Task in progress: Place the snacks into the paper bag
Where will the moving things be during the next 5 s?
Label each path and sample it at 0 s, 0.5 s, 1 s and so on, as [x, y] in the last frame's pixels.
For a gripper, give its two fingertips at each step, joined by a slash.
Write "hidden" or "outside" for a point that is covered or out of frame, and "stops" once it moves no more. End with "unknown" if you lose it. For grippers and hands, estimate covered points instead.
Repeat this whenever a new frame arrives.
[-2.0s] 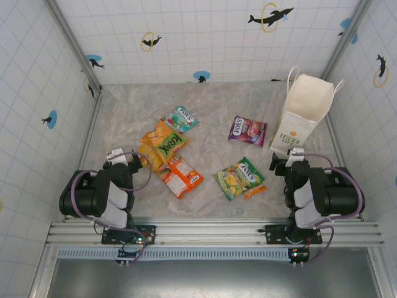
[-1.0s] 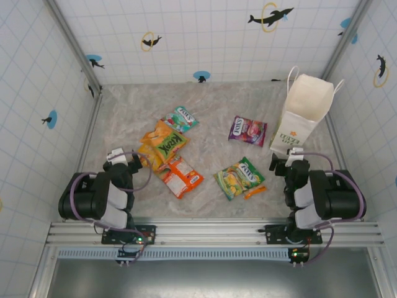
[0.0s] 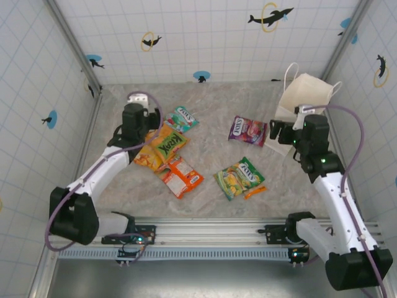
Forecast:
printed paper bag: [298, 114] [297, 115] [297, 115] [297, 115] [294, 114] [291, 127] [296, 133] [295, 134] [289, 134] [304, 133] [302, 136]
robot's left gripper: [142, 110]/[160, 109] [167, 110]/[184, 112] [166, 112]/[183, 114] [167, 114]/[184, 116] [167, 115]/[184, 116] [172, 116]/[187, 118] [183, 117]/[196, 119] [207, 126]/[217, 126] [222, 132]/[231, 131] stops
robot's right gripper: [271, 122]/[295, 124] [275, 91]/[296, 96] [276, 97]/[290, 102] [275, 101]/[284, 104] [280, 104]/[280, 104] [283, 121]/[283, 121] [285, 132]/[285, 132] [280, 131]/[293, 129] [290, 123]/[301, 122] [295, 123]/[296, 123] [288, 133]/[292, 133]

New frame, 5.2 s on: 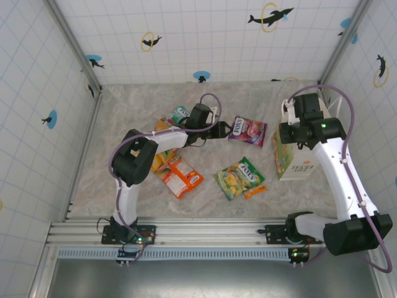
purple Fox's candy bag: [248, 130] [248, 130] [248, 130] [248, 130] [248, 130] [249, 130] [248, 128] [225, 120] [196, 119] [195, 130] [200, 136]
robot's left gripper: [224, 132]/[233, 131] [227, 125]/[236, 124] [237, 113]/[245, 115] [230, 118]/[237, 116] [227, 136]/[234, 133] [234, 137]/[241, 134] [238, 133]/[238, 133] [226, 113]/[226, 113] [195, 121]/[195, 121] [188, 134]/[188, 134] [191, 145]/[191, 145]
robot's right gripper: [282, 133]/[294, 131] [280, 130]/[296, 130] [279, 132]/[294, 131] [289, 118]/[308, 117] [282, 119]/[298, 117] [278, 122]/[293, 119] [280, 123]/[294, 119] [271, 119]/[283, 114] [238, 129]/[248, 117] [223, 138]/[230, 122] [211, 145]/[215, 126]

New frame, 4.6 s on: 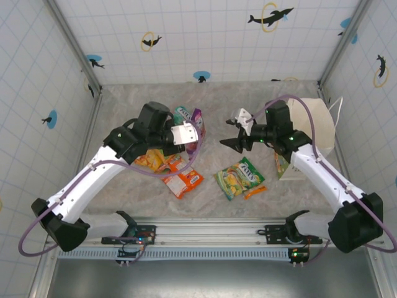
purple Fox's candy bag: [196, 133] [201, 137] [205, 143] [211, 143] [236, 111] [285, 65] [320, 84] [306, 112] hidden hidden hidden
robot's left gripper: [189, 137]/[189, 137] [192, 147]/[192, 147] [193, 146]/[193, 146] [193, 137]/[193, 138] [186, 112]/[200, 129] [191, 116]/[208, 127] [200, 123]/[214, 132] [206, 127]/[219, 135] [213, 138]/[224, 144] [215, 173]/[222, 185] [217, 183]/[218, 198]
robot's right gripper: [220, 141]/[226, 123] [210, 145]/[213, 126] [209, 154]/[209, 140] [213, 145]/[213, 144] [236, 119]/[237, 118] [286, 73]/[288, 73] [318, 91]/[320, 91] [307, 117]/[309, 117] [298, 117]/[311, 118] [295, 117]/[309, 118] [295, 119]/[309, 119]

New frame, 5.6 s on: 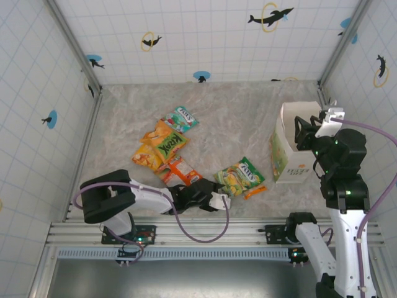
green Fox's candy bag: [239, 178] [239, 176] [238, 172] [239, 168] [234, 162] [220, 143] [218, 144] [216, 147] [219, 145] [225, 131] [252, 94]
robot's left gripper: [224, 186]/[223, 201] [230, 184]/[230, 197] [233, 185]/[233, 190] [235, 180]/[235, 182] [229, 158]/[229, 159] [215, 134]/[215, 136] [210, 134]/[210, 136] [212, 140]/[212, 141] [212, 137]/[212, 139] [199, 114]/[210, 132] [184, 121]/[202, 130]
robot's right gripper: [296, 118]/[310, 118] [297, 117]/[311, 117] [299, 117]/[312, 116] [298, 115]/[312, 114] [282, 113]/[295, 106] [259, 123]/[266, 112] [227, 152]/[230, 137] [220, 154]/[221, 140] [218, 149]/[218, 146] [228, 139]/[229, 137] [250, 105]/[253, 103]

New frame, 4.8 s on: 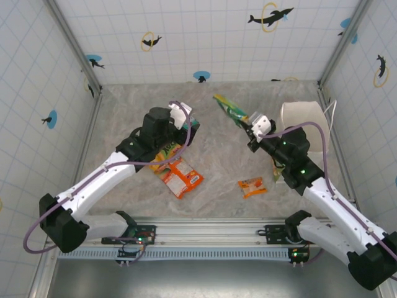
green Fox's candy bag: [232, 112] [282, 68] [313, 88] hidden hidden hidden hidden hidden hidden hidden hidden
robot's left gripper: [180, 113]/[198, 126] [194, 127]/[210, 134] [200, 131]/[214, 136] [202, 134]/[215, 139] [215, 142]/[225, 152] [235, 172]/[239, 184] [238, 181]/[239, 193] [243, 187]/[243, 200] [245, 193]/[246, 207] [249, 185]/[251, 199] [250, 183]/[251, 190]
robot's right gripper: [239, 120]/[241, 118] [280, 83]/[283, 82] [308, 99]/[311, 100] [300, 116]/[304, 117] [298, 117]/[308, 119] [295, 120]/[306, 122] [290, 121]/[300, 122] [290, 123]/[301, 124] stops

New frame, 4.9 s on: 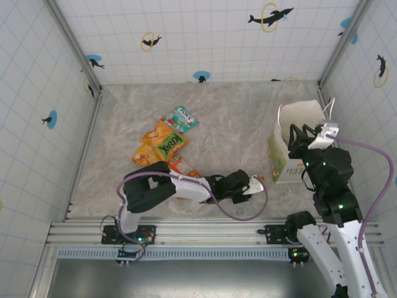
small orange snack packet: [253, 184] [255, 183] [250, 169] [230, 145] [218, 136] [215, 137] [214, 138] [216, 136] [228, 119] [264, 89] [300, 78]
robot's left gripper: [250, 183]/[252, 192] [250, 183]/[251, 184] [244, 171]/[245, 172] [223, 147]/[224, 148] [209, 138]/[210, 139] [209, 138]/[209, 139] [209, 138]/[210, 139] [209, 134]/[211, 139] [191, 119]/[204, 134] [194, 118]/[209, 129] [200, 119]/[215, 129]
robot's right gripper: [292, 125]/[302, 126] [292, 125]/[303, 126] [289, 119]/[300, 118] [261, 112]/[269, 106] [229, 128]/[235, 118] [221, 143]/[222, 131] [218, 145]/[218, 134] [218, 139]/[218, 135] [227, 124]/[228, 121] [265, 90]/[267, 88] [308, 96]/[311, 97]

